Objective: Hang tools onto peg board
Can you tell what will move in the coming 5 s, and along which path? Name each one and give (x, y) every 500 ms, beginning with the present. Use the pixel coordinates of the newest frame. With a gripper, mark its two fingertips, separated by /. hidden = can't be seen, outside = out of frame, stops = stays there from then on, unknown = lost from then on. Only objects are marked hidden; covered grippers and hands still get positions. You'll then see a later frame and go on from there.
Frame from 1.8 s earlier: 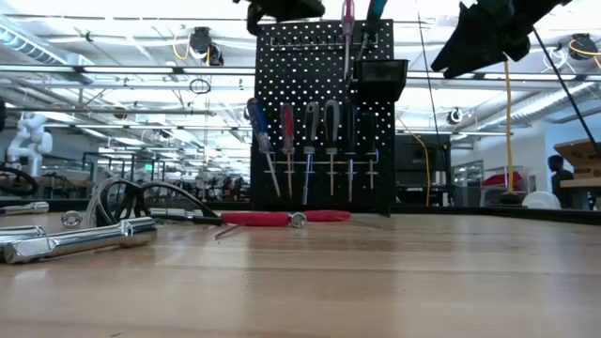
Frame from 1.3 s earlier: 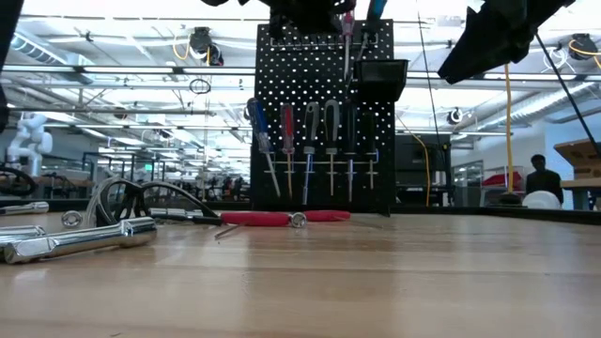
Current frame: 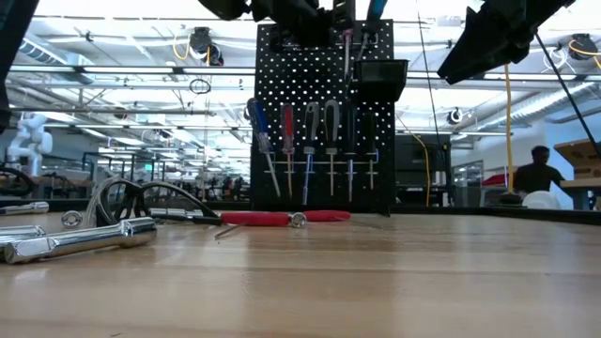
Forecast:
red T-handle hex key: (338, 218) (338, 218) (338, 218) (338, 218) (338, 218) (338, 218) (338, 218) (338, 218) (338, 218) (338, 218) (337, 178)
robot's left gripper: (332, 39)/(332, 39) (329, 48)/(329, 48) (330, 61)/(330, 61) (330, 62)/(341, 60) (320, 46)/(336, 44) (297, 43)/(309, 42) (264, 76)/(264, 61) (294, 79)/(295, 62) (296, 52)/(294, 35) (293, 26)/(282, 5) (292, 17)/outside
robot's right gripper: (438, 76)/(446, 82) (438, 75)/(446, 82) (437, 75)/(445, 82) (438, 76)/(446, 83) (439, 76)/(446, 83) (424, 75)/(433, 82) (383, 101)/(392, 109) (340, 164)/(362, 170) (338, 218)/(360, 218) (347, 240)/(348, 240) (337, 171)/(337, 171)

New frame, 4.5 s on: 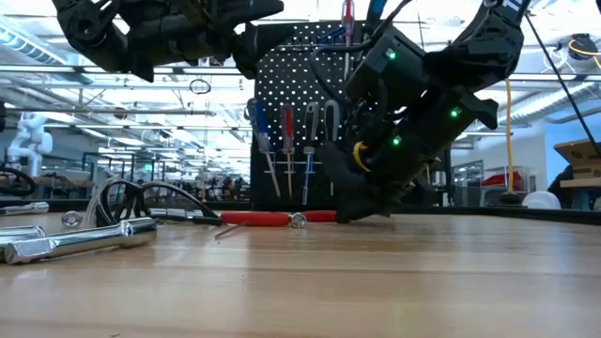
red T-handle hex key: (338, 218) (337, 178) (330, 47) hidden hidden hidden hidden hidden hidden (313, 26) (310, 29)
robot's left gripper: (293, 26)/(282, 5) (292, 17)/outside (289, 8)/outside (293, 14)/outside (315, 2)/outside outside outside (326, 25)/(326, 25) (329, 56)/(329, 56) stops
robot's right gripper: (347, 240)/(348, 240) (337, 171)/(337, 171) (328, 48)/(328, 48) outside outside outside outside outside (308, 23)/(317, 41) (310, 38)/(314, 45) (310, 46)/(310, 46)

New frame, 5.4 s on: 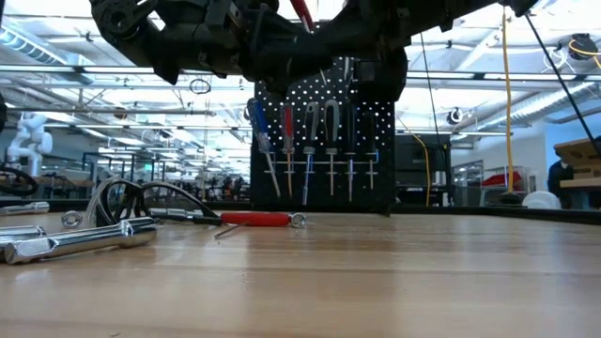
red T-handle hex key: (308, 31) (311, 28) (311, 12) (309, 8) (300, 14) (307, 17) (313, 19) (318, 25) (319, 32) (314, 34) (313, 37)
robot's left gripper: (331, 59)/(327, 47) (308, 92)/(298, 75) (295, 29)/(283, 6) (297, 10)/outside (312, 0)/outside outside (314, 32)/(314, 32) (324, 15)/(324, 15) (323, 41)/(323, 41) (319, 38)/(319, 38) (314, 42)/(314, 42)
robot's right gripper: (309, 48)/(309, 48) (311, 44)/(311, 44) (308, 14)/(308, 14) (304, 7)/(304, 7) (297, 20)/(297, 20) (297, 20)/(297, 21) (366, 40)/(371, 45) (407, 68)/(413, 69) stops

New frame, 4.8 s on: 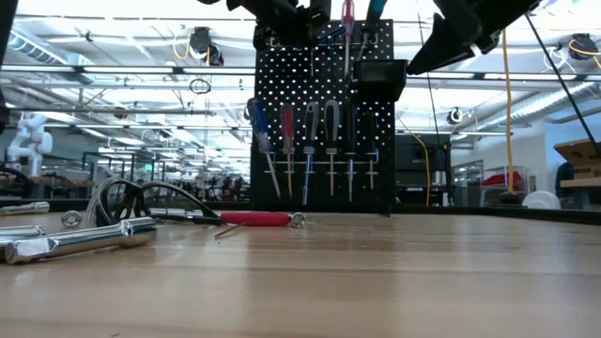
red T-handle hex key: (313, 36) (312, 38) (312, 41) (313, 47) (314, 50) (314, 51) (314, 51) (314, 51) hidden hidden hidden
robot's left gripper: (314, 41)/(315, 41) (315, 49)/(316, 48) (315, 51)/(317, 51) (308, 60)/(323, 57) (297, 67)/(316, 67) (257, 42)/(272, 38) (206, 93)/(195, 64) (198, 55)/(173, 28) (186, 17)/outside (165, 31)/outside (165, 27)/outside
robot's right gripper: (407, 72)/(413, 72) (405, 70)/(410, 71) (405, 71)/(410, 71) (405, 72)/(410, 73) (405, 72)/(410, 73) (401, 71)/(406, 73) (330, 37)/(336, 47) (265, 75)/(279, 91) (228, 175)/(249, 184) (228, 208)/(251, 213) (245, 246)/(259, 247)

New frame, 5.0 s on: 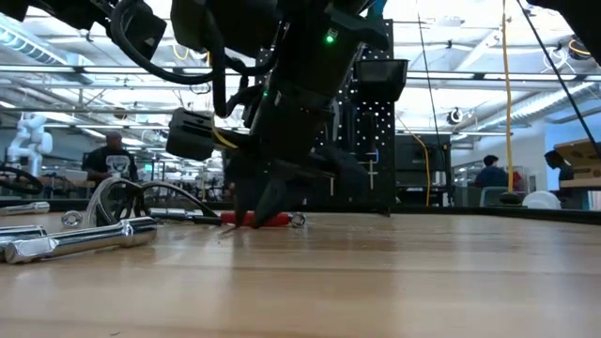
red T-handle hex key: (253, 222) (273, 207) (295, 35) (355, 8) hidden hidden hidden hidden hidden (301, 22) (297, 32)
black safety glasses: (154, 203) (141, 204) stops
robot's left gripper: (165, 27)/outside (172, 26)/outside outside outside outside outside outside outside (319, 12)/(319, 12) (304, 39)/(305, 39) (297, 57)/(297, 57)
robot's right gripper: (245, 246)/(259, 247) (287, 208)/(287, 208) (304, 40)/(304, 40) (351, 9)/(351, 9) outside outside outside outside outside outside/(385, 6) outside/(384, 15)

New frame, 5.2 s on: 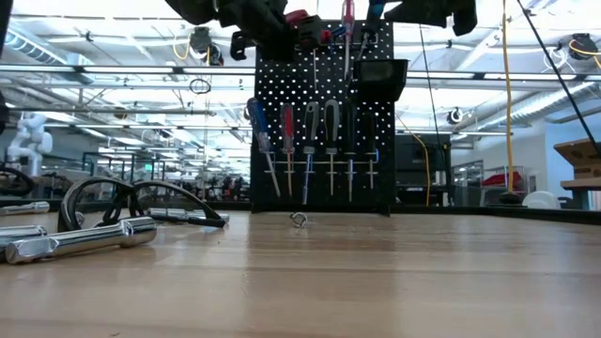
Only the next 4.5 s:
red T-handle hex key: (294, 32) (295, 27) (296, 34) (296, 44) (298, 50) stops
robot's left gripper: (294, 56)/(294, 56) (298, 50)/(298, 50) (302, 61)/(302, 61) (297, 72)/(297, 72) (297, 84)/(304, 84) (288, 66)/(307, 68) (263, 24)/(277, 22) (191, 39)/(189, 21) (168, 80)/(141, 54) (175, 75)/(150, 46)
robot's right gripper: (371, 2)/(384, 17) (370, 3)/(384, 19) (370, 3)/(384, 19) (370, 7)/(384, 21) (370, 7)/(384, 22) (371, 10)/(384, 24) (370, 14)/(384, 26) outside/(359, 20) (295, 42)/(310, 73) (285, 165)/(314, 175)

